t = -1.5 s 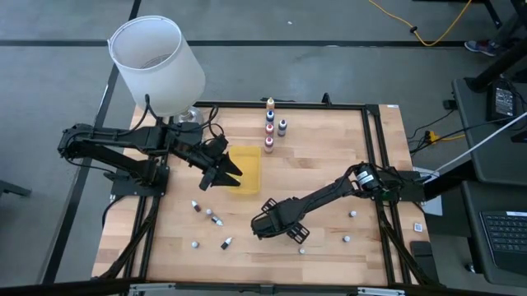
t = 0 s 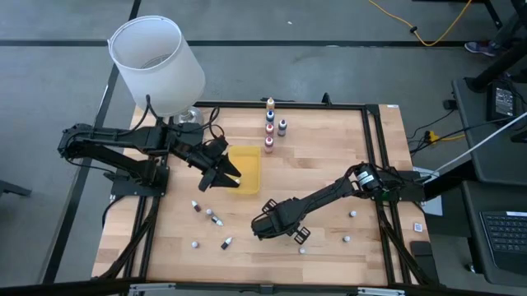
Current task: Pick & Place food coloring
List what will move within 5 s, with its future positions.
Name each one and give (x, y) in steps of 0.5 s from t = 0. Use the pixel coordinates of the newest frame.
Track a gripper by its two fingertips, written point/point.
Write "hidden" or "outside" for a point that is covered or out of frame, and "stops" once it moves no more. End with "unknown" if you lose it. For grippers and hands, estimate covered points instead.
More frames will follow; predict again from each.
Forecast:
robot's right gripper: (283, 222)/(287, 226) (283, 222)/(288, 226) (282, 221)/(286, 226) (280, 220)/(284, 225) (276, 223)/(280, 227) (278, 227)/(282, 231) (279, 229)/(284, 232) (282, 230)/(287, 234) (283, 232)/(288, 236) (278, 232)/(283, 236) (277, 234)/(282, 236)

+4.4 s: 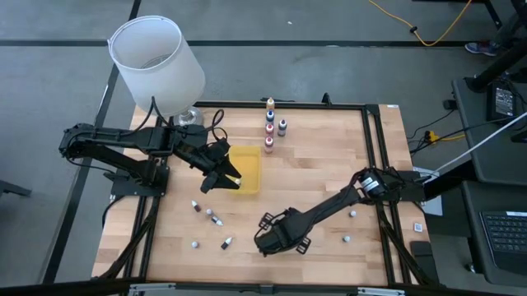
robot's right gripper: (278, 233)/(283, 236) (276, 234)/(282, 236) (277, 234)/(282, 236) (281, 235)/(286, 237) (283, 235)/(283, 235) (290, 224)/(291, 224) (292, 230)/(304, 227) (293, 223)/(292, 209) (298, 225)/(289, 214) (315, 223)/(304, 212) (311, 223)/(300, 215)

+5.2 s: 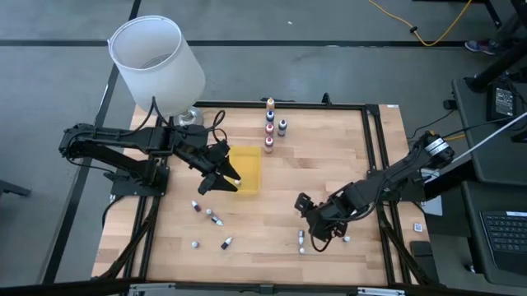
robot's right gripper: (313, 226)/(302, 218) (308, 235)/(297, 229) (307, 239)/(296, 233) (306, 236)/(295, 230) (303, 236)/(293, 231) (301, 235)/(294, 232) (301, 236)/(294, 234) (302, 239)/(294, 236) (301, 239)/(294, 237) (299, 237)/(294, 235) (294, 232)/(291, 230)

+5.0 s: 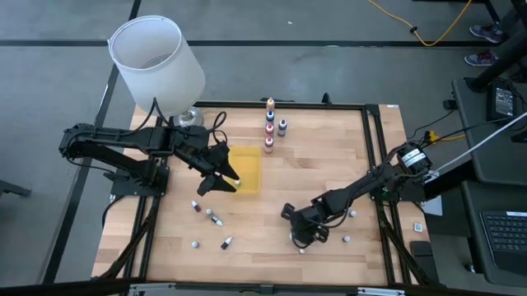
dark food coloring bottle with white cap: (292, 234) (275, 215) (256, 192) (246, 180) (247, 187) (247, 189) (248, 190) (247, 189) hidden hidden hidden
robot's left gripper: (239, 180)/(236, 191) (244, 169)/(241, 181) (232, 154)/(229, 170) (237, 170)/(237, 188) (245, 175)/(246, 193) (247, 183)/(247, 194) (247, 188)/(247, 192) (246, 183)/(246, 187) (244, 174)/(245, 178) (246, 173)/(246, 176) (249, 183)/(249, 186)
robot's right gripper: (294, 232)/(291, 230) (267, 222)/(266, 218) (249, 189)/(249, 184) (244, 181)/(245, 177) (246, 192)/(247, 187) (247, 193)/(247, 188) (247, 193)/(247, 188) (258, 189)/(259, 182) (283, 189)/(289, 172) (298, 195)/(304, 177) (297, 197)/(303, 179)

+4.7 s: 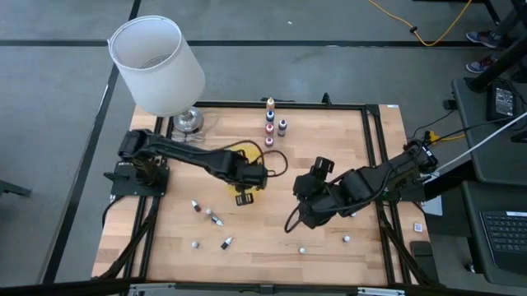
robot's left gripper: (247, 179)/(247, 181) (246, 184)/(246, 187) (244, 186)/(244, 190) (246, 182)/(247, 189) (256, 171)/(257, 180) (250, 164)/(248, 173) (246, 168)/(244, 178) stops
robot's right gripper: (298, 197)/(304, 178) (298, 198)/(303, 180) (297, 199)/(303, 180) (298, 197)/(304, 179) (318, 208)/(329, 193) (341, 204)/(356, 197) (344, 212)/(360, 209) (344, 219)/(360, 217) (352, 207)/(368, 204) (352, 211)/(367, 208) (341, 210)/(356, 210)

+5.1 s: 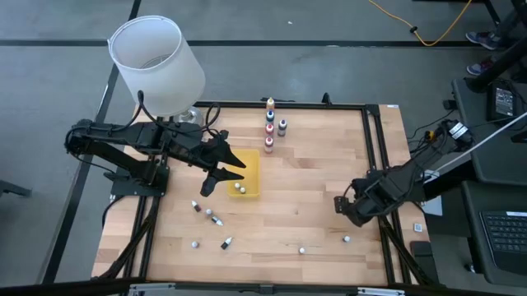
small food coloring bottle with white cap: (301, 251) (301, 251) (301, 251) (301, 251) (301, 251) (301, 251) (301, 251) (301, 251) (299, 252) (285, 239) (265, 216)
robot's left gripper: (246, 168)/(244, 178) (246, 168)/(243, 178) (246, 168)/(243, 178) (246, 168)/(243, 178) (245, 168)/(243, 178) (245, 168)/(243, 178) (244, 169)/(242, 179) (244, 169)/(242, 179) (244, 167)/(242, 177) (240, 177)/(237, 187) (236, 186)/(231, 202)
robot's right gripper: (343, 212)/(358, 213) (338, 224)/(352, 223) (322, 233)/(334, 226) (308, 257)/(317, 244) (302, 261)/(309, 246) (298, 262)/(305, 246) (297, 256)/(302, 245) (299, 256)/(302, 249) (298, 256)/(300, 252) (283, 247)/(284, 242) (258, 211)/(259, 207)

